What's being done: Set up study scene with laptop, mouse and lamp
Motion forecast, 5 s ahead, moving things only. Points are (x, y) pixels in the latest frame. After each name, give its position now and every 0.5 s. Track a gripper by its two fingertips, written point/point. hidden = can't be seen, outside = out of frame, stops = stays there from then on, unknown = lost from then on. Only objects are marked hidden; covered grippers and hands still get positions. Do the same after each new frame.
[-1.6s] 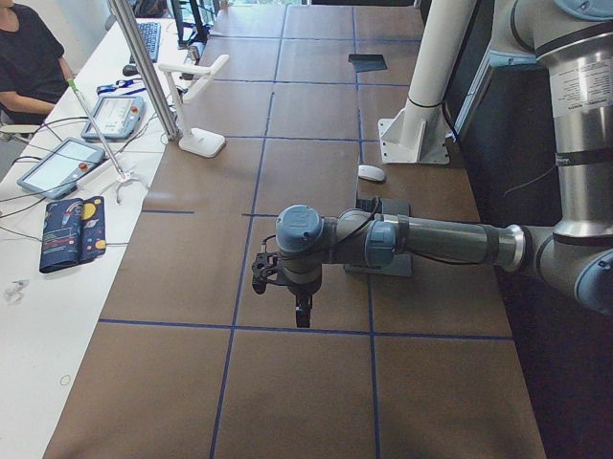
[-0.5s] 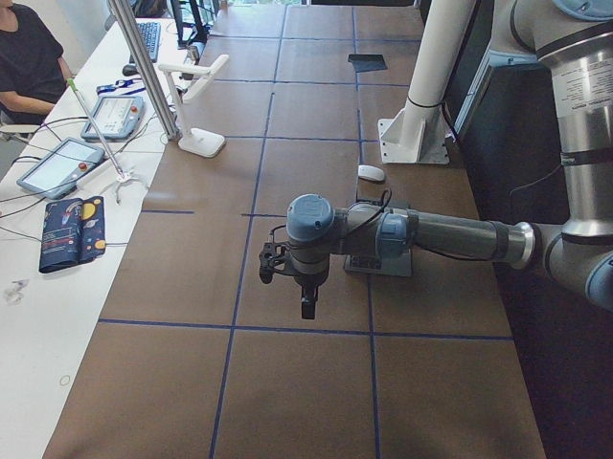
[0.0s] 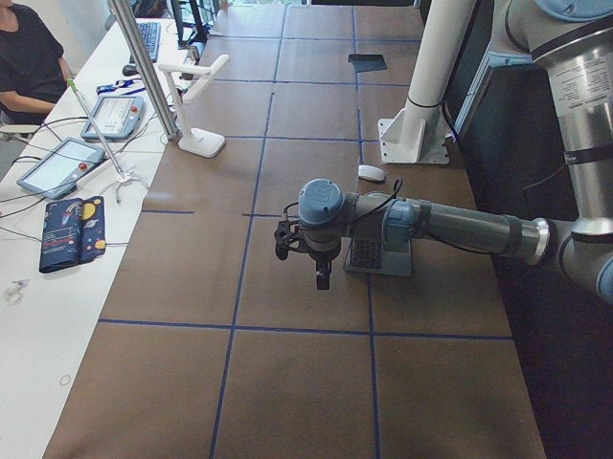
grey laptop: (374, 234) (374, 234) (374, 234) (374, 234) (374, 234) (373, 234) (371, 232) (368, 231) (340, 209) (306, 181) (292, 165)
robot's left gripper: (325, 283)/(326, 251) (347, 239)/(340, 210) (366, 209)/(354, 183) (372, 204)/(352, 186) (372, 197)/(348, 184) (369, 200)/(348, 190) (357, 200)/(350, 198) (350, 192)/(348, 192) (321, 164)/(319, 164) (288, 139)/(287, 138) (268, 113)/(267, 112)

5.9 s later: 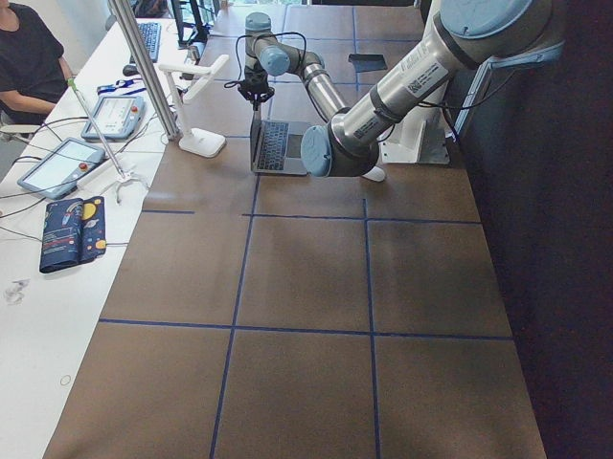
robot's left gripper: (257, 110)/(255, 110) (257, 113)/(255, 112) (268, 105)/(251, 101) (288, 102)/(266, 92) (312, 111)/(289, 99) (332, 121)/(312, 108) (354, 132)/(339, 116) (360, 137)/(347, 120) stops
robot's right gripper: (324, 4)/outside (324, 4)/outside (323, 4)/outside (322, 7)/(320, 4) (322, 23)/(323, 17) (331, 39)/(333, 33) (341, 52)/(343, 45) (349, 57)/(351, 49) (355, 59)/(356, 52) (356, 59)/(357, 55) (356, 58)/(356, 58)

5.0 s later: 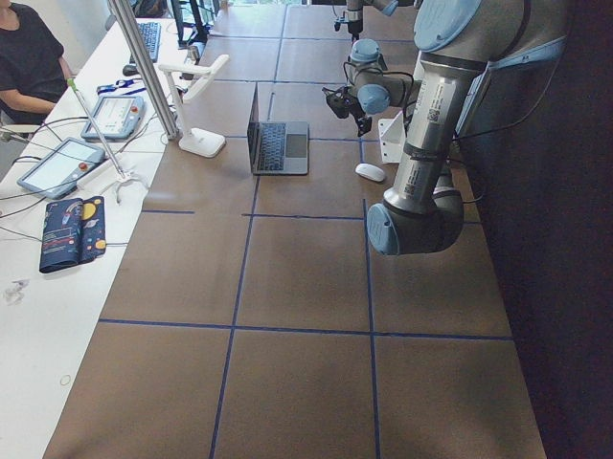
black mouse pad: (368, 62) (347, 73) (326, 84) (305, 93) (285, 98) (280, 101) stops
robot's left gripper: (360, 135)/(346, 119) (359, 134)/(346, 117) (359, 133)/(346, 116) (359, 132)/(346, 115) (361, 132)/(347, 115) (364, 135)/(350, 119) (372, 147)/(365, 130) (380, 152)/(375, 136) (375, 160)/(378, 144) (370, 163)/(379, 149) (365, 166)/(376, 153)
robot's right gripper: (356, 58)/(356, 58) (346, 66)/(346, 66) (324, 75)/(324, 75) (289, 84)/(289, 84) (271, 89)/(271, 89) (271, 91)/(271, 90) (267, 80)/(271, 78) (265, 61)/(271, 61) (266, 56)/(272, 56) stops

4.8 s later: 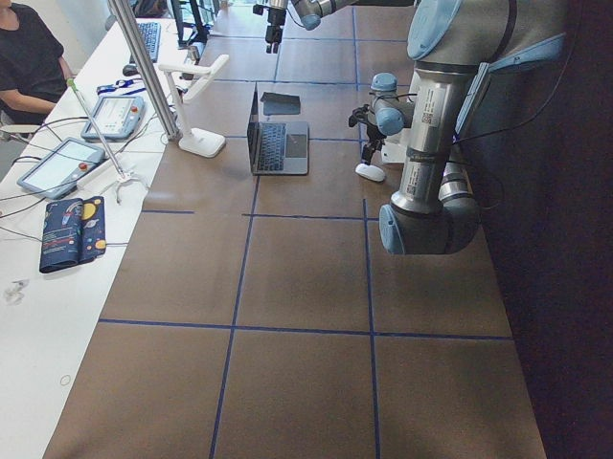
white computer mouse: (371, 173) (371, 173) (371, 173) (371, 173) (371, 173) (371, 173) (369, 169) (361, 154) (345, 132) (326, 114) (312, 107)
robot's left gripper: (367, 165)/(378, 151) (362, 170)/(373, 157) (363, 174)/(374, 161) (365, 177)/(376, 163) (366, 178)/(376, 165) (367, 178)/(375, 167) (367, 176)/(374, 167) (358, 159)/(365, 150) (342, 138)/(348, 128) (324, 121)/(329, 111) (304, 106)/(307, 96)
robot's right gripper: (269, 55)/(275, 54) (270, 54)/(276, 53) (271, 53)/(276, 53) (271, 53)/(277, 53) (271, 53)/(277, 53) (272, 53)/(277, 53) (272, 52)/(277, 53) (272, 48)/(278, 49) (274, 43)/(279, 44) (279, 41)/(284, 41) (283, 39)/(288, 39)

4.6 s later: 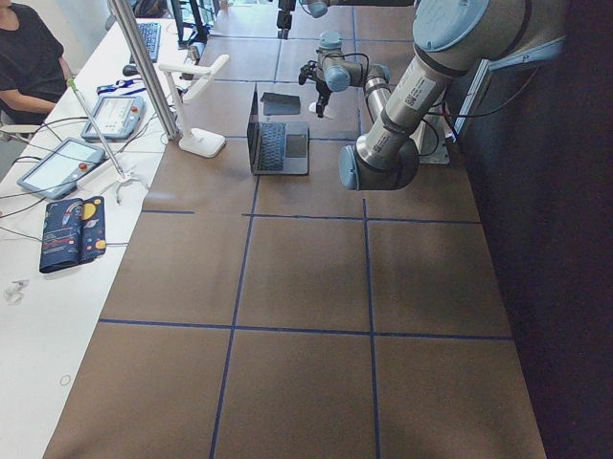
white computer mouse: (322, 110) (309, 106) (296, 103) (285, 99) stops
robot's left gripper: (320, 117)/(324, 108) (301, 104)/(303, 95) (291, 101)/(293, 92) (284, 107)/(286, 98) (283, 107)/(285, 98) (282, 105)/(284, 96) (283, 106)/(284, 97) (283, 106)/(285, 97) (283, 107)/(285, 94) (283, 102)/(285, 88) (286, 89)/(288, 74)

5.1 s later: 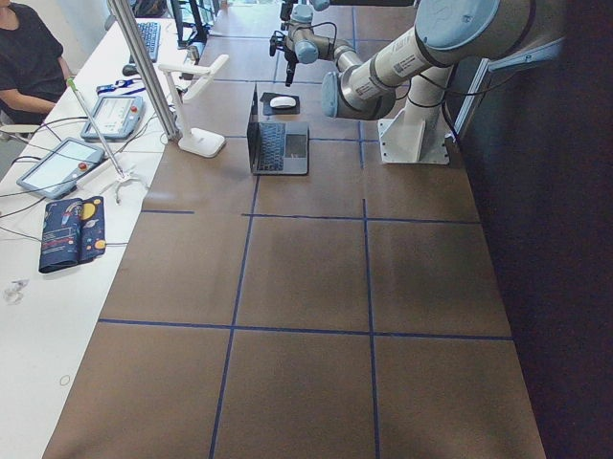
robot's left gripper: (288, 87)/(290, 72) (292, 92)/(295, 76) (292, 109)/(297, 93) (279, 132)/(287, 115) (262, 159)/(274, 142) (256, 203)/(271, 185) (258, 266)/(270, 240) (280, 331)/(284, 296) (308, 363)/(308, 325) (302, 347)/(304, 311) (302, 340)/(305, 305)
robot's right gripper: (283, 31)/(288, 31) (282, 24)/(287, 25) (285, 19)/(289, 20) (285, 17)/(288, 14) (294, 12)/(294, 5) (301, 8)/(299, 1) (302, 9)/(300, 2) (309, 8)/(307, 2) (314, 14)/(312, 8) stops

